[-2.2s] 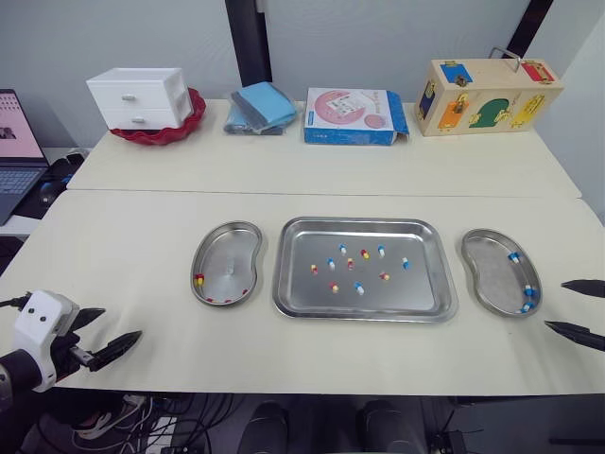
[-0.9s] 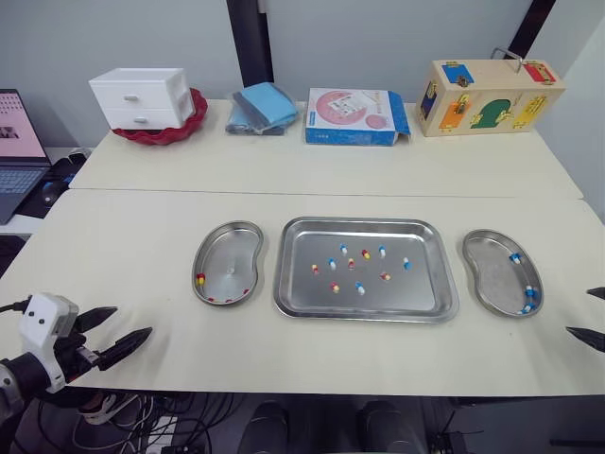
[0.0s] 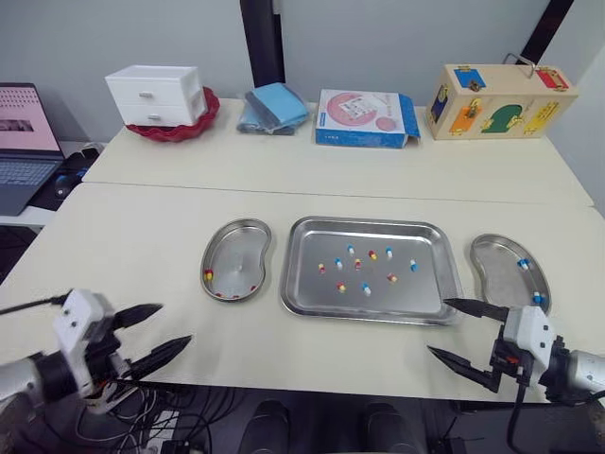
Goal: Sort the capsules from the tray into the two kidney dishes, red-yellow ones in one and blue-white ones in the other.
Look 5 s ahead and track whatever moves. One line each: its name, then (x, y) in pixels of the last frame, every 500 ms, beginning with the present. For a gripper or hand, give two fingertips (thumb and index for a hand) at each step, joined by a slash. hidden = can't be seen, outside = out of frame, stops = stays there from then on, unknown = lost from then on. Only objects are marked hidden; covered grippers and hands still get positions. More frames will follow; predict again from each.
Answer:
left gripper: (164, 305)/(193, 336) (272, 252)/(290, 285) (308, 250)/(322, 277) (315, 252)/(326, 272) (316, 254)/(322, 262) (316, 256)/(321, 263) (315, 258)/(321, 271) (317, 255)/(326, 278) (318, 256)/(327, 279) (319, 263)/(324, 274) (280, 257)/(285, 264)
right gripper: (442, 301)/(426, 345) (421, 289)/(402, 333) (420, 291)/(399, 333) (421, 294)/(399, 336) (421, 295)/(398, 337) (421, 296)/(397, 336) (420, 295)/(396, 336) (419, 296)/(395, 337) (419, 297)/(395, 338) (420, 297)/(396, 337) (394, 292)/(375, 339)
human hand: outside outside (35, 185)/(51, 175) (33, 186)/(49, 175) (30, 187)/(44, 176) (28, 188)/(43, 177) (28, 189)/(43, 178) (28, 189)/(43, 179) (28, 189)/(43, 179) (26, 190)/(36, 179) (26, 189)/(35, 177)

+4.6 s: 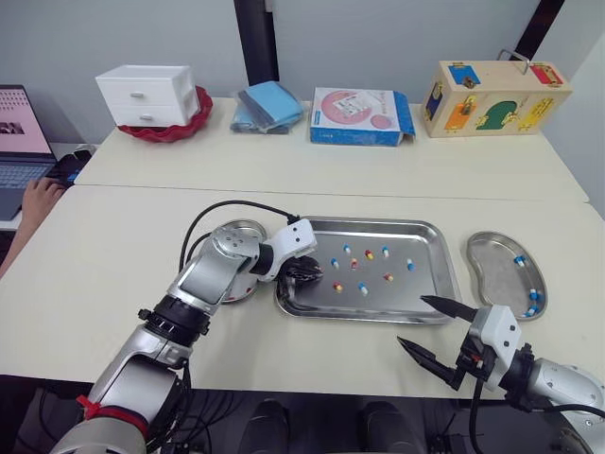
red-yellow capsule: (318, 269) hidden hidden (244, 282) (234, 293) stops
left gripper: (319, 265)/(323, 272) (271, 255)/(276, 261) (231, 244)/(241, 254) (208, 233)/(229, 255) (166, 244)/(195, 268) (107, 310)/(145, 328) (126, 316)/(161, 339) (145, 321)/(176, 350) (190, 307)/(214, 344) (298, 260)/(302, 299) (337, 267)/(331, 295)
right gripper: (420, 297)/(396, 337) (388, 291)/(370, 339) (362, 284)/(348, 339) (373, 278)/(356, 330) (418, 282)/(399, 328) (537, 309)/(512, 345) (502, 305)/(479, 345) (468, 302)/(447, 345) (439, 303)/(420, 348) (428, 313)/(410, 357) (420, 311)/(400, 355)

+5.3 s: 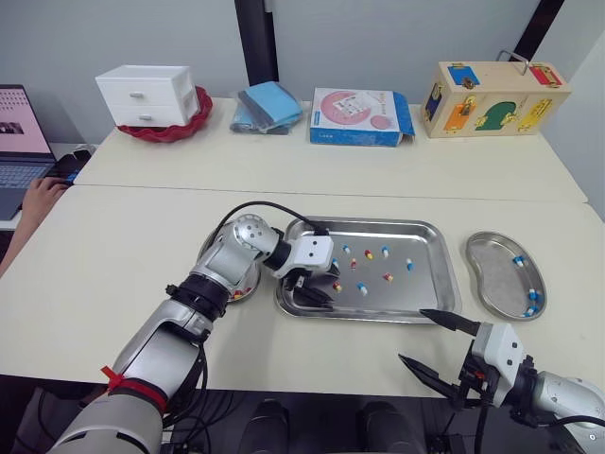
red-yellow capsule: (337, 288) (338, 288) (335, 285) hidden hidden (238, 263) stops
left gripper: (340, 274)/(335, 301) (343, 284)/(341, 291) (320, 276)/(318, 282) (230, 250)/(233, 255) (192, 266)/(209, 277) (154, 283)/(185, 300) (144, 312)/(179, 332) (189, 319)/(217, 349) (259, 296)/(284, 334) (271, 289)/(295, 328) (272, 284)/(298, 323)
right gripper: (419, 310)/(397, 354) (417, 309)/(395, 353) (408, 300)/(388, 345) (374, 289)/(362, 341) (427, 289)/(409, 336) (479, 289)/(456, 330) (561, 297)/(531, 330) (571, 316)/(545, 350) (521, 327)/(502, 368) (394, 276)/(377, 308) (343, 256)/(328, 276)

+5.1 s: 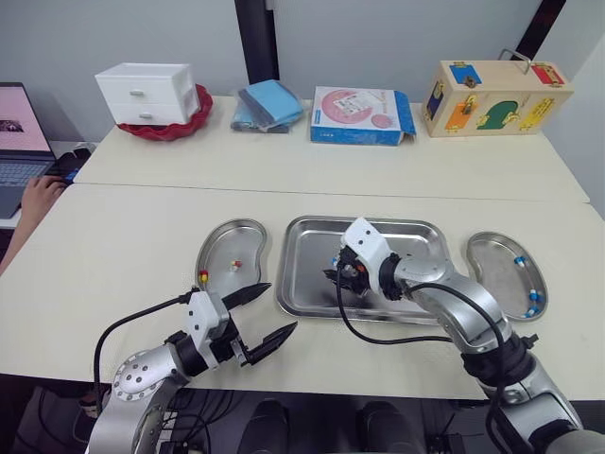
blue-white capsule: (335, 263) hidden hidden (372, 272) (430, 281) (488, 291) (499, 293) stops
left gripper: (272, 283)/(298, 322) (275, 282)/(301, 320) (279, 287)/(300, 328) (288, 293)/(302, 342) (296, 292)/(308, 342) (305, 290)/(315, 342) (228, 297)/(253, 332) (137, 329)/(169, 358) (183, 303)/(215, 339) (262, 294)/(286, 341) (263, 307)/(284, 359)
right gripper: (337, 253)/(322, 270) (333, 260)/(325, 275) (340, 264)/(337, 270) (379, 264)/(373, 272) (450, 264)/(432, 275) (521, 265)/(492, 277) (549, 282)/(511, 309) (590, 321)/(564, 354) (586, 327)/(563, 361) (574, 344)/(554, 384) (492, 313)/(477, 349)

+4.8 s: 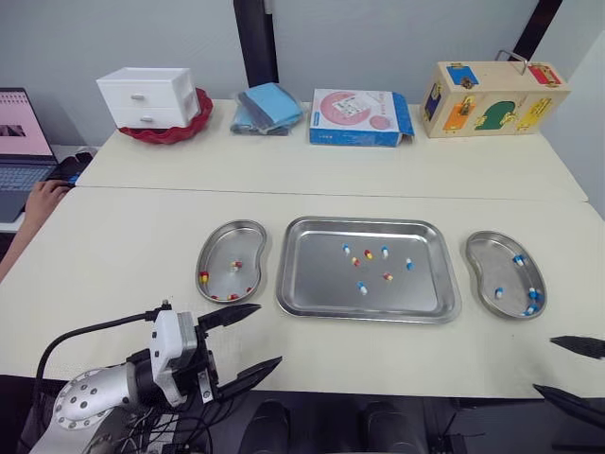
blue-white capsule: (362, 288) (366, 288) (363, 287) (362, 288) (397, 274) hidden hidden hidden (534, 296) stops
left gripper: (262, 305)/(283, 357) (266, 310)/(286, 363) (267, 313)/(287, 366) (271, 310)/(290, 363) (285, 307)/(297, 365) (295, 297)/(305, 358) (248, 305)/(265, 356) (188, 317)/(214, 354) (127, 330)/(162, 353) (139, 315)/(175, 339) (177, 294)/(211, 322)
right gripper: (549, 340)/(532, 384) (406, 273)/(394, 297) (370, 274)/(359, 291) (361, 281)/(356, 289) (395, 271)/(395, 276) (495, 268)/(493, 272) (531, 282)/(524, 295) (548, 300)/(535, 325) (565, 318)/(546, 354) (546, 319)/(526, 359) (467, 302)/(443, 342)
human hand: (28, 193)/(40, 182) (31, 187)/(43, 175) (28, 187)/(40, 176) (26, 188)/(37, 177) (27, 187)/(39, 176) (24, 191)/(34, 180) (23, 192)/(33, 180) (24, 191)/(35, 179) (24, 190)/(37, 178) (22, 188)/(32, 176) (0, 189)/(3, 177)

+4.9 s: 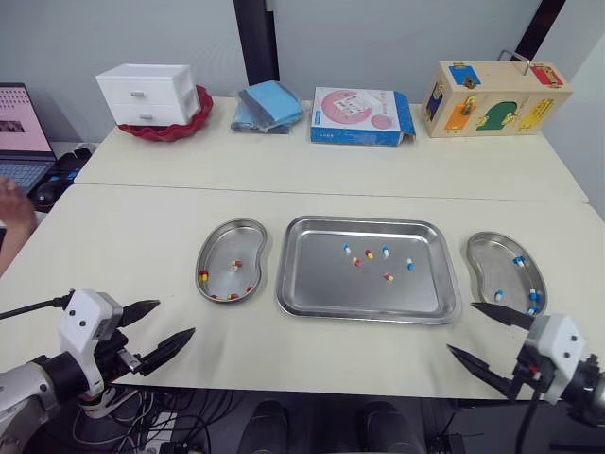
red-yellow capsule: (356, 261) (358, 261) (358, 261) (357, 262) (356, 262) (356, 263) hidden hidden hidden hidden (251, 282)
left gripper: (161, 302)/(196, 328) (244, 265)/(273, 295) (290, 258)/(314, 284) (336, 251)/(355, 273) (355, 250)/(372, 271) (357, 254)/(372, 275) (360, 258)/(371, 271) (361, 261)/(368, 269) (316, 253)/(322, 261) (247, 250)/(255, 257) (210, 238)/(235, 254)
right gripper: (470, 304)/(446, 344) (457, 296)/(429, 334) (452, 304)/(423, 339) (447, 311)/(417, 343) (444, 313)/(412, 344) (441, 312)/(409, 343) (439, 311)/(407, 343) (439, 311)/(406, 343) (429, 302)/(401, 340) (399, 290)/(381, 338) (383, 283)/(368, 332)

